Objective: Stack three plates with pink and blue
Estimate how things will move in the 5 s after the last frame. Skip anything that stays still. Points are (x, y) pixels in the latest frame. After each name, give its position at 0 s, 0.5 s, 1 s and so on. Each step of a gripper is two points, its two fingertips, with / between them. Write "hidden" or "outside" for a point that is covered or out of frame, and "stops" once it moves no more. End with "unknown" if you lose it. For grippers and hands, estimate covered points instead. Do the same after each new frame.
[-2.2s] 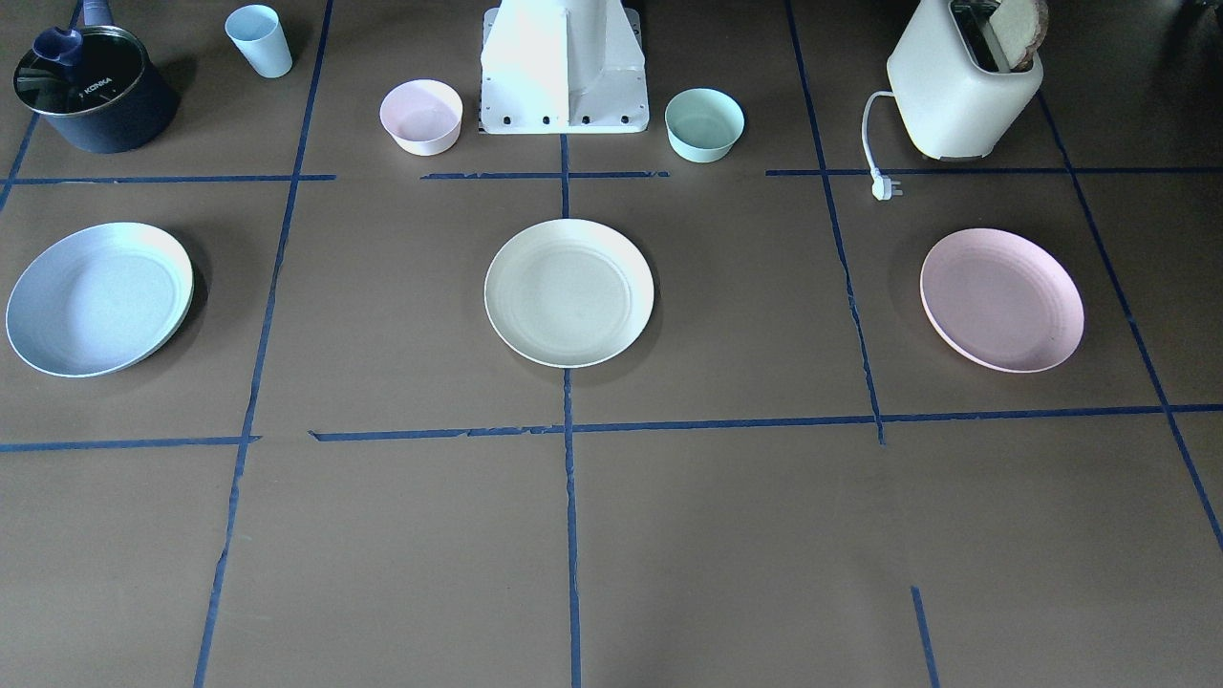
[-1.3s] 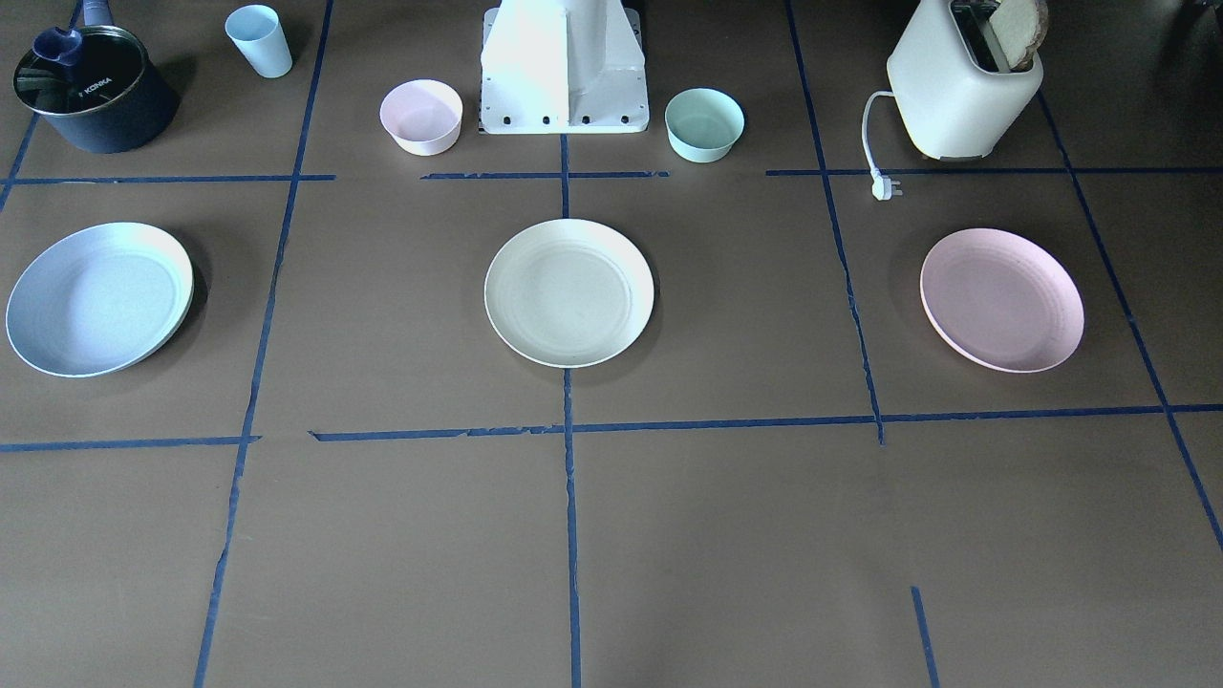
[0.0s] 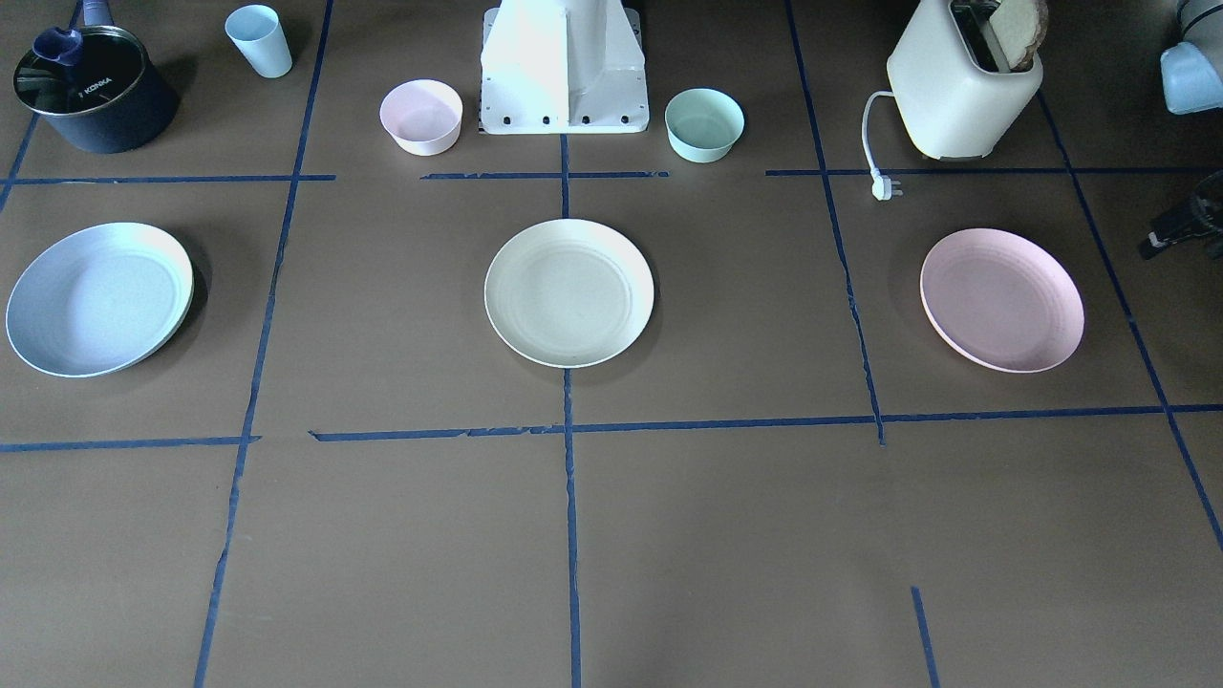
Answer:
pink plate: (1001, 300) (1000, 300) (998, 300) (915, 314) (808, 330) (720, 315) (633, 301) (569, 290) stops
robot's left gripper: (1200, 256)/(1139, 256) (1112, 298)/(1059, 301) (1084, 311)/(1052, 313) (1043, 324)/(1041, 324) (881, 328)/(878, 327) (677, 298)/(674, 297) (664, 302)/(645, 296) (748, 311)/(690, 295) (773, 315)/(714, 300) stops
robot's right gripper: outside outside outside outside outside outside outside outside (32, 330)/outside (44, 330)/outside (22, 340)/(5, 342)

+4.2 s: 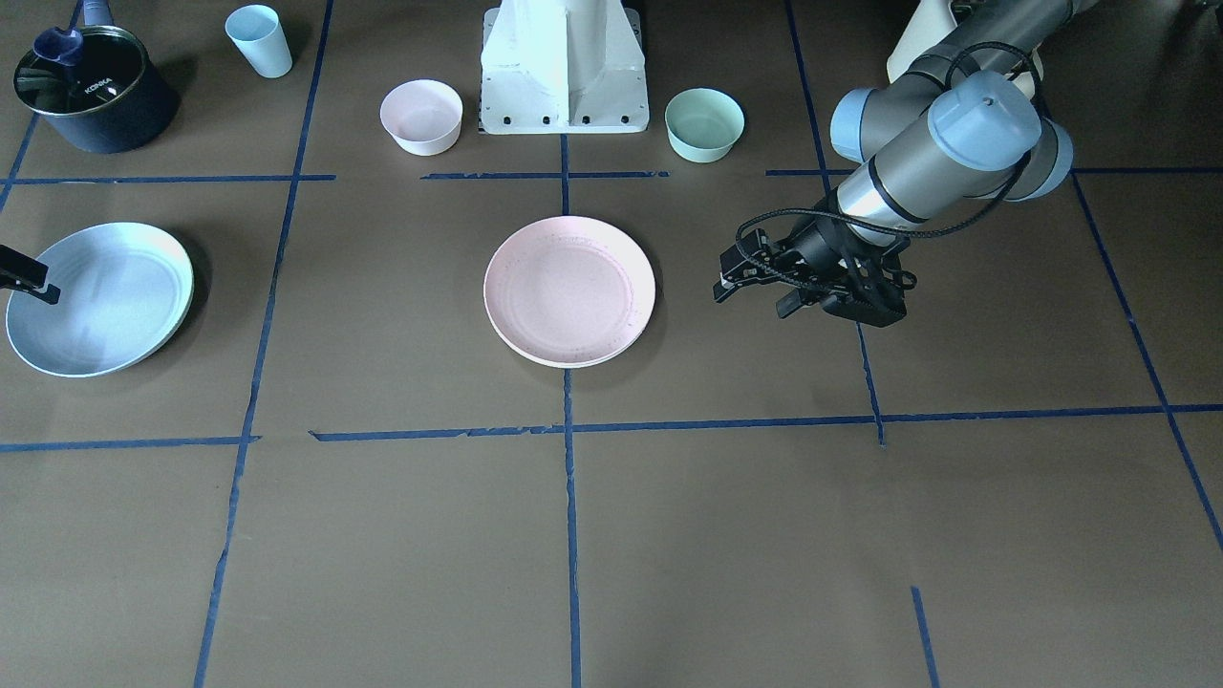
light blue plate: (99, 300) (110, 305) (122, 310) (233, 296) (377, 277) (521, 257) (568, 260) (568, 274) (568, 287) stops
robot's left gripper: (773, 315)/(714, 300) (773, 315)/(714, 300) (773, 315)/(714, 300) (771, 313)/(713, 297) (775, 315)/(716, 299) (777, 316)/(718, 300) (777, 316)/(718, 300) (796, 322)/(738, 308) (939, 348)/(878, 333) (1216, 320)/(1143, 300) outside
robot's right gripper: (44, 329)/outside (40, 333)/outside (20, 343)/(15, 344) (166, 316)/(162, 317) (448, 269)/(445, 270) (485, 262)/(482, 263) (484, 279)/(480, 280) (480, 285)/(445, 292) (239, 338)/(168, 351) outside outside

